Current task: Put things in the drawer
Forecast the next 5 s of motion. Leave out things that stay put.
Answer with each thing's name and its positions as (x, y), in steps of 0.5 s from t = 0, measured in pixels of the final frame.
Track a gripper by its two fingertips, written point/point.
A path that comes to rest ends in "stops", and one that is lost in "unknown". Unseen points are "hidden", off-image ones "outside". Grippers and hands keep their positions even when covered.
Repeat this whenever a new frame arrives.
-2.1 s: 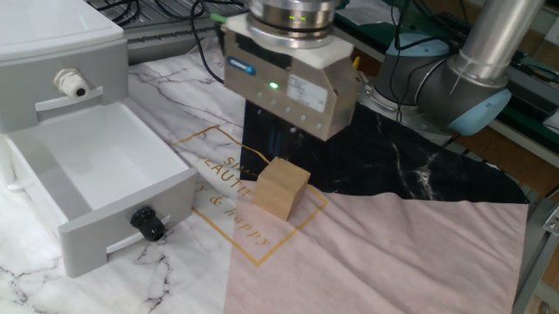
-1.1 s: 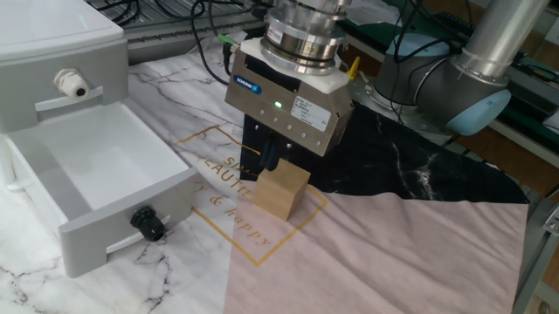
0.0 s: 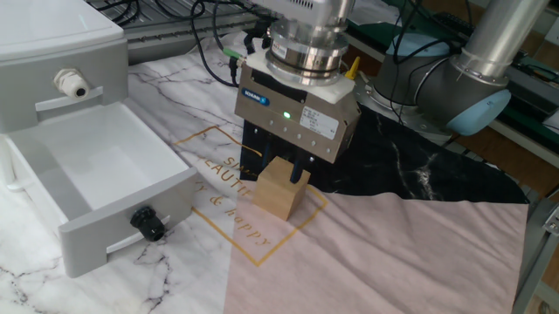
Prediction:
gripper: (293, 174)/(266, 160) (288, 174)/(275, 167) (289, 173)/(276, 166) (305, 179)/(265, 158) (305, 182)/(266, 160) (304, 186)/(265, 164) (298, 182)/(260, 160) (308, 187)/(256, 159) (307, 191)/(255, 162) (301, 188)/(263, 167) (303, 190)/(264, 169)

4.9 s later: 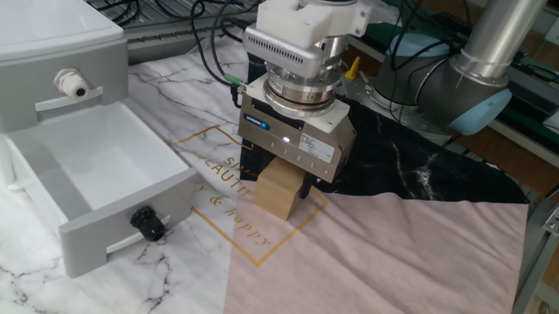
wooden cube: (280, 188) (280, 188) (279, 188) (282, 188) (281, 178) (280, 166) (274, 140) (272, 123) (251, 116) (228, 114) (198, 109)
gripper: (302, 190)/(264, 169) (301, 193)/(263, 172) (293, 190)/(268, 177) (287, 181)/(283, 179) (288, 169)/(284, 166) (287, 158)/(284, 156) (283, 136)/(279, 134) (277, 112)/(273, 109) (259, 104)/(255, 102) (238, 104)/(233, 101) (210, 98)/(205, 95)

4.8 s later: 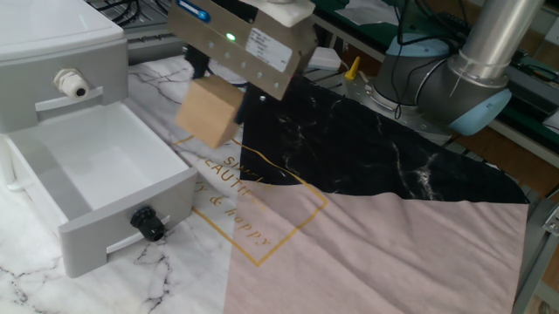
wooden cube: (211, 111) (178, 106) (139, 110) (120, 119) (116, 132) (119, 145) (121, 151) (121, 153) (125, 169) (128, 192) (128, 192)
gripper: (220, 100)/(215, 97) (179, 93)/(174, 89) (135, 97)/(130, 93) (115, 108)/(109, 104) (113, 118)/(107, 115) (118, 133)/(112, 131) (118, 140)/(112, 138) (132, 146)/(94, 135) (145, 147)/(87, 134) (153, 145)/(95, 134) (185, 145)/(126, 131)

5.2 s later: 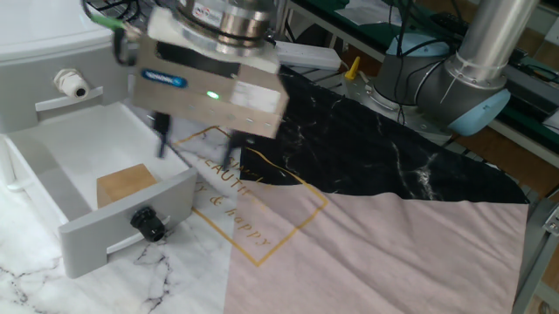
wooden cube: (128, 192) (128, 192) (128, 192) (128, 192) (128, 192) (126, 190) (121, 182) (113, 176) stops
grey and white drawer with black knob: (99, 180) (99, 180) (99, 180) (99, 180) (99, 180) (98, 178) (94, 170) (86, 166) stops
gripper: (207, 158)/(148, 145) (249, 192)/(191, 181) (257, 219)/(185, 195) (256, 246)/(191, 211) (243, 254)/(182, 212) (232, 245)/(175, 202) (216, 230)/(157, 185) (196, 217)/(138, 171) (197, 209)/(139, 162) (224, 242)/(164, 194) (227, 272)/(167, 223)

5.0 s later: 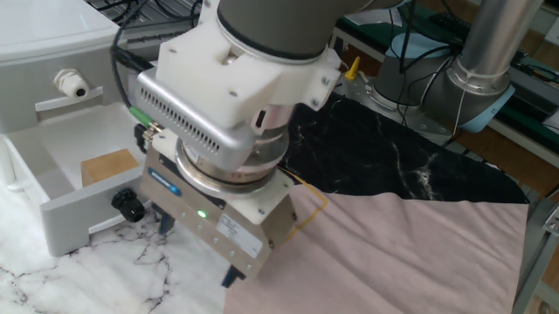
wooden cube: (111, 175) (111, 175) (98, 165) (98, 165) (97, 162) (90, 150) (90, 150) (87, 147) (76, 137) stops
grey and white drawer with black knob: (84, 165) (84, 165) (72, 154) (72, 154) (71, 152) (66, 140) (66, 140) (64, 137) (53, 126) stops
gripper: (226, 272)/(166, 223) (204, 263)/(144, 215) (184, 237)/(125, 190) (184, 225)/(140, 190) (189, 199)/(148, 169) (177, 170)/(138, 137) (186, 183)/(148, 149) (171, 178)/(133, 145) (155, 152)/(118, 116) (175, 184)/(131, 146) (177, 219)/(120, 174)

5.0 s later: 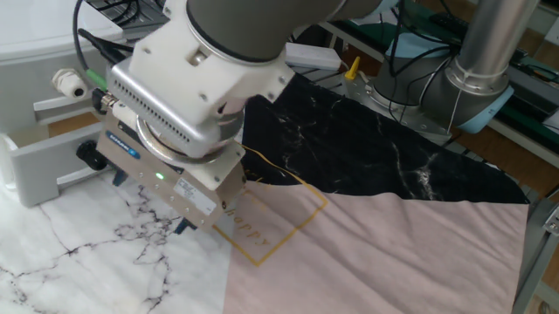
grey and white drawer with black knob: (53, 126) (53, 126) (52, 125) (48, 120) (47, 120) (46, 118) (45, 116) (44, 115) (44, 115) stops
gripper: (177, 219)/(120, 174) (161, 219)/(102, 173) (154, 206)/(97, 161) (151, 194)/(95, 149) (158, 199)/(103, 154) (155, 202)/(100, 158) (141, 187)/(85, 142) (137, 179)/(81, 135) (144, 195)/(87, 153) (132, 184)/(75, 141) (132, 180)/(74, 137)

